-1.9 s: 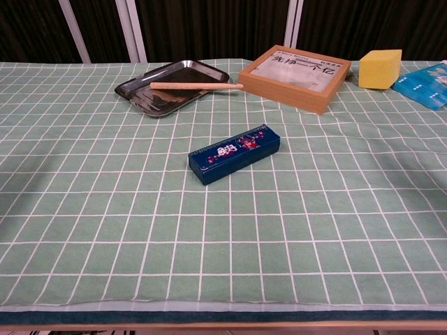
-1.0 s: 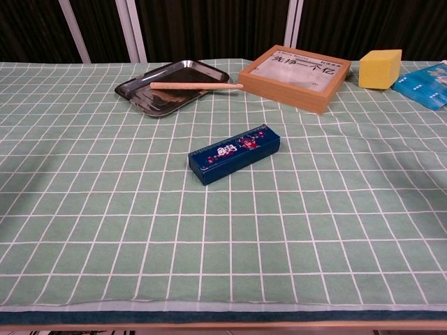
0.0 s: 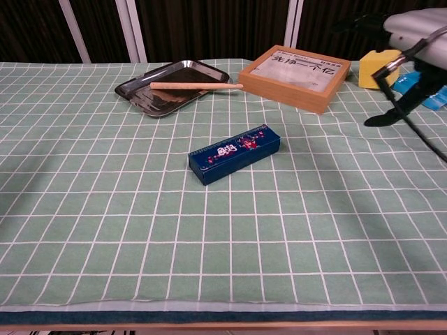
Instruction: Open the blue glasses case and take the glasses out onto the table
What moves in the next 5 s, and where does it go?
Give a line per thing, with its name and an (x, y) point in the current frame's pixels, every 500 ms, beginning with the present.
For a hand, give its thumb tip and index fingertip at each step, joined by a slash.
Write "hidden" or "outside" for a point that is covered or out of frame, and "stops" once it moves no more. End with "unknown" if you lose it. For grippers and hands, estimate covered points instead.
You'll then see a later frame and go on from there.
five-fingered robot hand: (365, 124)/(331, 29) (289, 158)/(252, 82) (257, 176)/(222, 105) (226, 173)/(191, 103) (209, 158)/(176, 89) (196, 163)/(174, 99) (194, 155)/(179, 107) (187, 148)/(175, 107) (192, 153)/(180, 114) (199, 155)/(188, 122) (206, 154)/(197, 125)

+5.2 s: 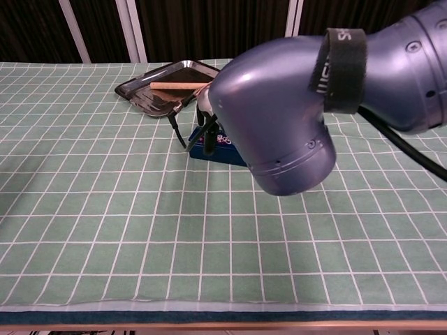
blue glasses case: (234, 148) (234, 148) (236, 147) (240, 143) (240, 140) (240, 138) (240, 138) (240, 138) (239, 140) (235, 149) (255, 156)
five-fingered robot hand: (208, 154)/(201, 126) (207, 153)/(200, 127) (207, 152)/(200, 129) (214, 145)/(207, 126) (235, 127)/(228, 102) (245, 106)/(239, 79) (231, 116)/(223, 96) (232, 143)/(218, 115) (235, 166)/(219, 139) (245, 178)/(229, 156) (290, 178)/(273, 163)

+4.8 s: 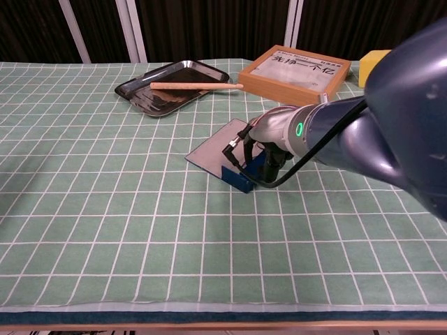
blue glasses case: (238, 155) (281, 158) (313, 157) (327, 152) (331, 150) stops
thin-framed glasses: hidden hidden (315, 144) (322, 138) stops
five-fingered robot hand: (265, 181)/(249, 164) (326, 173)/(310, 162) (369, 162)/(353, 153) (378, 149)/(365, 139) (371, 136)/(360, 126) (353, 114)/(343, 94) (352, 104)/(348, 92) (343, 121)/(338, 112) (338, 124)/(334, 115) (334, 127)/(331, 118) (334, 129)/(331, 120)

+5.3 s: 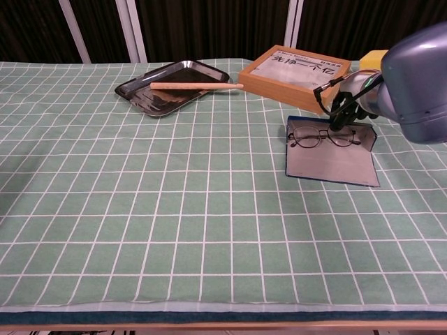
blue glasses case: (332, 150) (329, 148) (325, 142) (316, 130) (310, 125) (306, 121) (308, 124) (310, 125) (312, 123) stops
thin-framed glasses: (324, 137) (321, 134) (317, 125) (309, 113) (304, 107) (302, 104) (305, 109) (309, 113) (313, 116) (326, 143) (337, 172)
five-fingered robot hand: (334, 130)/(332, 120) (331, 126)/(328, 115) (326, 117)/(324, 107) (318, 104)/(317, 95) (312, 99)/(312, 89) (309, 96)/(311, 86) (310, 100)/(313, 90) (313, 103)/(316, 91) (315, 101)/(319, 89) stops

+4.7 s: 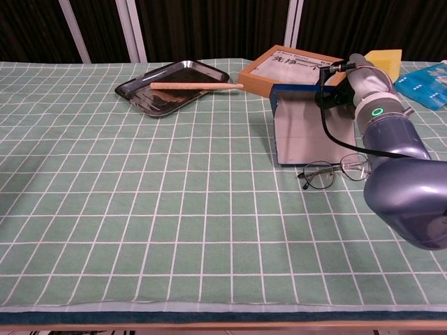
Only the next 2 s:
blue glasses case: (314, 124) (312, 120) (314, 105) (313, 119) (312, 127)
five-fingered robot hand: (318, 102)/(322, 91) (314, 96)/(318, 85) (316, 82)/(321, 71) (309, 84)/(323, 69) (305, 85)/(325, 67)

